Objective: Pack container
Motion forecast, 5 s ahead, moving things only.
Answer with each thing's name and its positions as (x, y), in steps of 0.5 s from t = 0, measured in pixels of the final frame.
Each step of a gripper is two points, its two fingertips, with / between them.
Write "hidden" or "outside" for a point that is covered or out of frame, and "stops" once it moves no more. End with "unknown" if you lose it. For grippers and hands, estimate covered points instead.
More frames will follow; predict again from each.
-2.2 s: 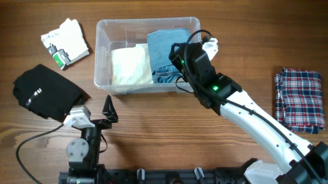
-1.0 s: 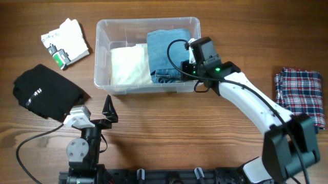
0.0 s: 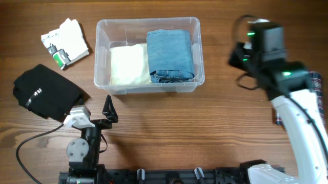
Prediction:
red plaid shirt: (300, 100) (300, 100) (300, 100) (300, 100) (300, 100) (300, 100) (299, 99) (295, 90) (290, 81) (276, 71) (222, 55)
robot's right gripper: (240, 52)/(245, 54) (291, 69)/(310, 94) (288, 90)/(312, 109) (280, 84)/(308, 92) (272, 96)/(299, 102) (275, 92)/(302, 96) (275, 96)/(297, 98) (288, 95)/(290, 96) (282, 88)/(284, 89) (283, 59)/(285, 60) (235, 14)/(237, 14)

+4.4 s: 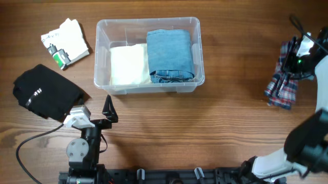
red plaid shirt: (286, 74) (233, 58) (180, 42) (126, 27) (129, 27) (132, 27) (136, 28) (137, 33) (139, 39) (136, 38) (134, 37)
robot's right gripper: (284, 67)/(287, 68) (252, 22)/(254, 23) (167, 11)/(168, 10) (126, 24)/(126, 23) (122, 30)/(122, 29) (127, 33)/(129, 33) (130, 24)/(134, 23) (134, 31)/(137, 31) (135, 39)/(138, 38) (134, 22)/(137, 22) (120, 30)/(124, 29)

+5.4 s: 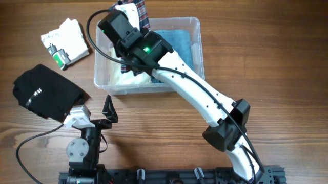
red plaid shirt: (132, 36) (133, 42) (123, 47) stops
robot's right gripper: (129, 36)/(133, 35) (127, 43)/(130, 42) (104, 50)/(117, 47) (106, 51)/(121, 46) (147, 37)/(164, 33) (137, 55)/(153, 49) (131, 60)/(145, 54) (130, 61)/(145, 55) (134, 61)/(148, 55) (135, 59)/(154, 53) (140, 58)/(145, 56)

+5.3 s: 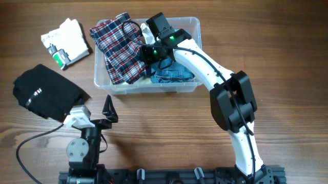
red plaid shirt: (122, 49) (124, 51) (127, 52) (128, 53) (128, 53) (128, 53) (128, 53) (128, 53) (129, 53) stops
robot's right gripper: (141, 58)/(143, 58) (142, 58)/(143, 58) (125, 66)/(144, 64) (135, 60)/(158, 55) (142, 43)/(142, 43) (142, 60)/(142, 60) (147, 76)/(147, 76) (146, 75)/(146, 75) (137, 55)/(137, 55) (132, 31)/(132, 31) (141, 48)/(142, 47)

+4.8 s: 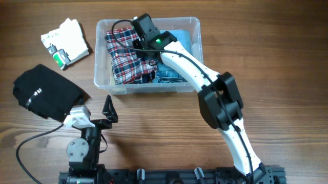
robot's left gripper: (83, 99)/(108, 96) (83, 99)/(108, 96) (83, 99)/(108, 96) (83, 99)/(108, 96) (83, 99)/(108, 96) (83, 99)/(108, 96) (80, 97)/(106, 93) (72, 86)/(99, 80) (68, 86)/(92, 73) (28, 119)/(37, 95) (34, 120)/(41, 97)
robot's right gripper: (142, 46)/(143, 45) (140, 43)/(141, 42) (139, 53)/(140, 53) (138, 73)/(138, 73) (193, 27)/(204, 26) (264, 22)/(293, 29) (268, 22)/(298, 30) stops

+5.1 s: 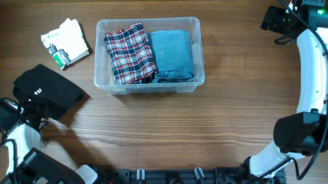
folded black garment: (48, 93) (48, 93) (48, 93) (48, 93) (46, 93) (36, 85) (58, 49) (143, 24) (167, 33) (171, 39) (172, 42)
robot's left gripper: (34, 120)/(41, 97) (34, 118)/(41, 96) (38, 118)/(45, 96) (41, 114)/(46, 99) (42, 106)/(43, 104) (30, 95)/(30, 94) (45, 43)/(45, 42) (135, 13)/(136, 13) (157, 33)/(158, 33) (161, 39)/(162, 38) (166, 47)/(167, 46)

